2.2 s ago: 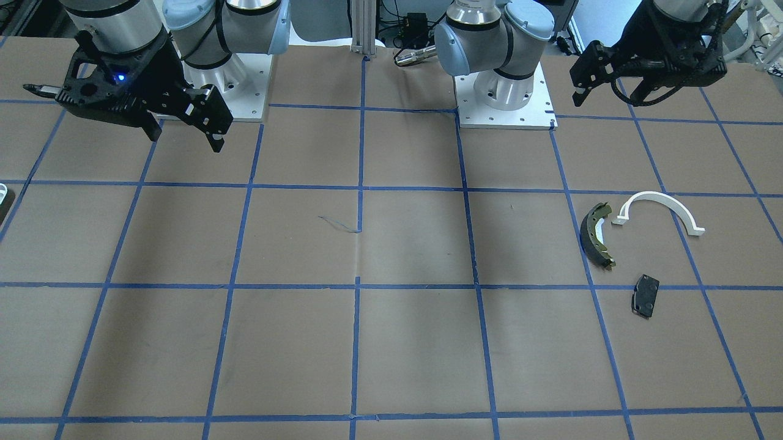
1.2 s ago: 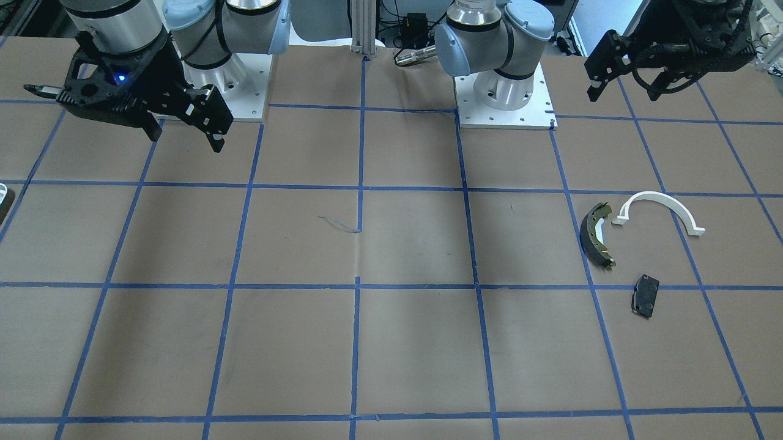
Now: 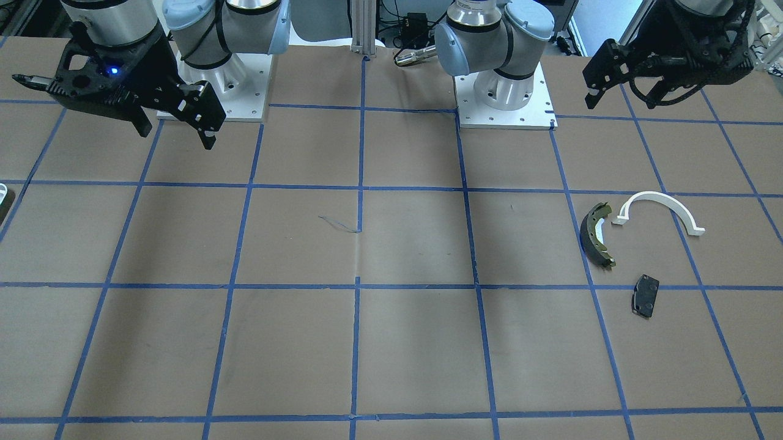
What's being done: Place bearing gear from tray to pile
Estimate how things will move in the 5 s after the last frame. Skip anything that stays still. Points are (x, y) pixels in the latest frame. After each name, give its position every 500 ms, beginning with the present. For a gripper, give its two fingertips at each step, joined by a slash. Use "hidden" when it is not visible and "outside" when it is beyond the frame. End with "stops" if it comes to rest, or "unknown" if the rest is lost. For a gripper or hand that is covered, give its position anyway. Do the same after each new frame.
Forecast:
robot's left gripper: (643, 107)/(589, 107) (642, 118)/(588, 118) (640, 120)/(587, 120) (611, 130)/(558, 129) (530, 132)/(478, 125) (539, 146)/(487, 143) (557, 125)/(502, 122) (556, 134)/(502, 131) stops
robot's right gripper: (208, 145)/(149, 133) (190, 145)/(125, 146) (74, 140)/(8, 158) outside outside outside outside outside outside outside outside

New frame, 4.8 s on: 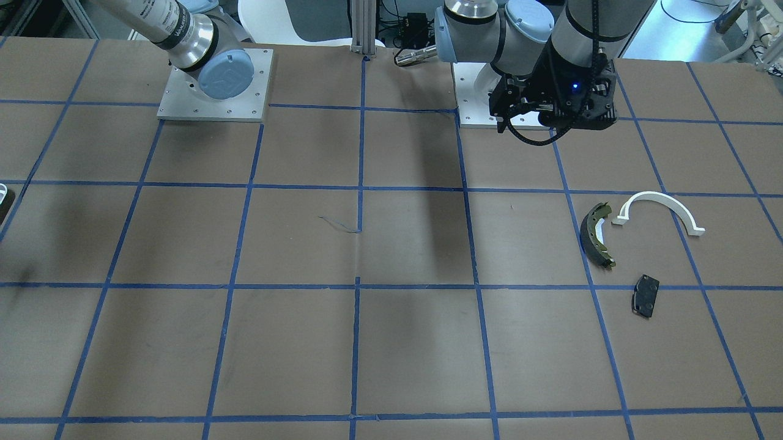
robot's left gripper: (554, 134)/(501, 131) (551, 138)/(498, 135) (552, 139)/(499, 136) (550, 140)/(498, 140) (550, 144)/(498, 144) (551, 143)/(499, 143) (552, 147)/(500, 147) (559, 148)/(506, 149) (549, 163)/(498, 167) (499, 201)/(448, 203) (429, 244)/(381, 241)
robot's right gripper: outside outside (8, 232)/outside (146, 240)/(133, 244) (273, 245)/(261, 246) (360, 260)/(348, 261) (374, 271)/(348, 273) (300, 277)/(251, 281) (148, 264)/(92, 270) (30, 234)/outside outside

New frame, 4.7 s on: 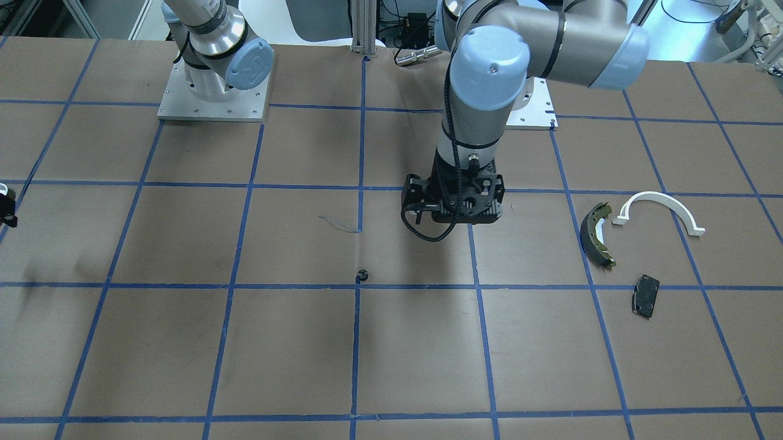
robot's left gripper: (474, 218)/(423, 218) (415, 252)/(368, 247) (392, 271)/(348, 266) (385, 279)/(343, 274) (370, 279)/(348, 276) (366, 275)/(355, 273) (412, 279)/(400, 277) (517, 285)/(504, 282) (609, 275)/(596, 272) (664, 256)/(653, 253) (655, 251)/(645, 248)
robot's right gripper: (10, 226)/outside outside outside outside outside outside outside (53, 225)/(38, 227) (178, 230)/(164, 230) (313, 252)/(300, 251) (395, 272)/(382, 271)

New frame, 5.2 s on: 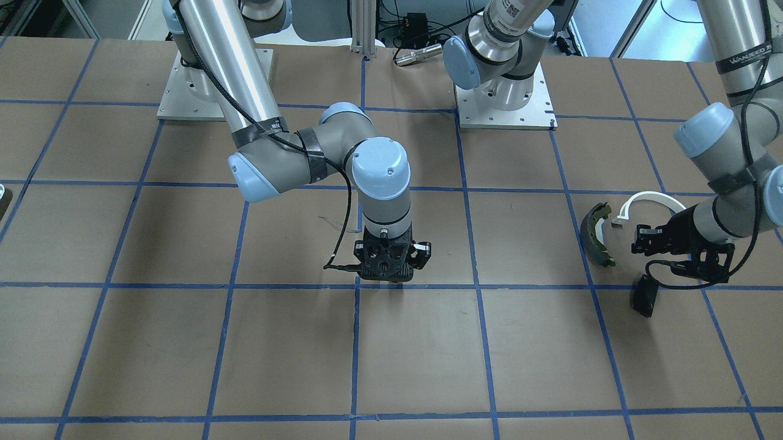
robot's left gripper: (644, 251)/(634, 249) (634, 251)/(623, 249) (656, 252)/(623, 246) (680, 257)/(633, 250) (582, 268)/(532, 268) (477, 261)/(429, 262) (425, 267)/(379, 267) (418, 274)/(376, 273) (416, 277)/(377, 277) (411, 281)/(379, 281) (399, 280)/(384, 279)
robot's right gripper: (404, 275)/(387, 275) (381, 264)/(333, 262) (284, 184)/(226, 182) (261, 140)/(201, 137) (246, 154)/(184, 150) (224, 157)/(162, 154) (222, 157)/(158, 154) (220, 158)/(157, 154) (212, 152)/(147, 146) (209, 152)/(144, 146) (209, 158)/(143, 152)

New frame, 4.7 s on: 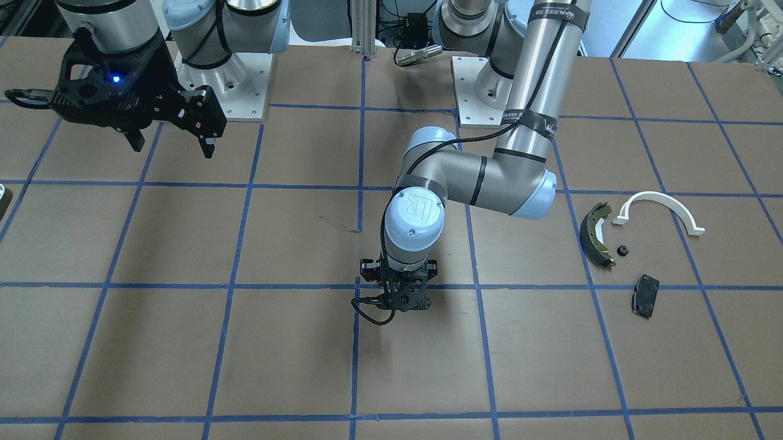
robot's left gripper: (408, 282)/(380, 282) (398, 279)/(384, 279) (400, 278)/(385, 278) (401, 276)/(385, 276) (403, 270)/(388, 270) (405, 269)/(405, 269) (432, 266)/(432, 266) (416, 291)/(403, 291) (421, 293)/(378, 293) (426, 296)/(386, 295) (421, 296)/(386, 295)

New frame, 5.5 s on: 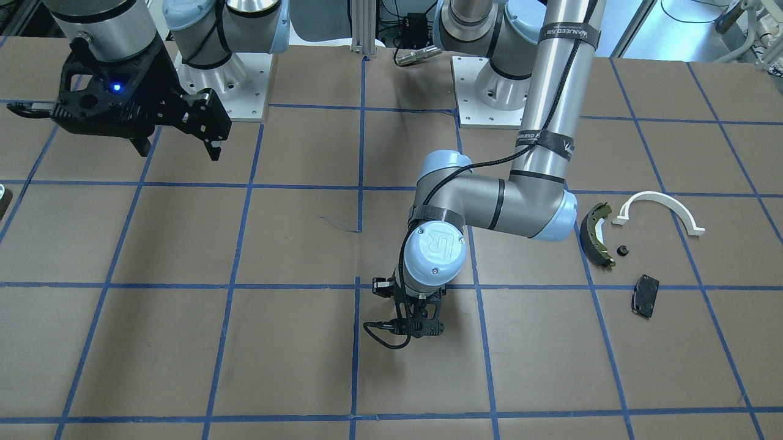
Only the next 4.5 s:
robot's left gripper: (408, 296)/(397, 296) (434, 299)/(422, 299) (560, 301)/(548, 301) (672, 278)/(660, 277) (694, 250)/(684, 249) (671, 238)/(662, 238) (654, 237)/(645, 237) (680, 243)/(646, 243) (666, 260)/(621, 265) (578, 250)/(526, 254)

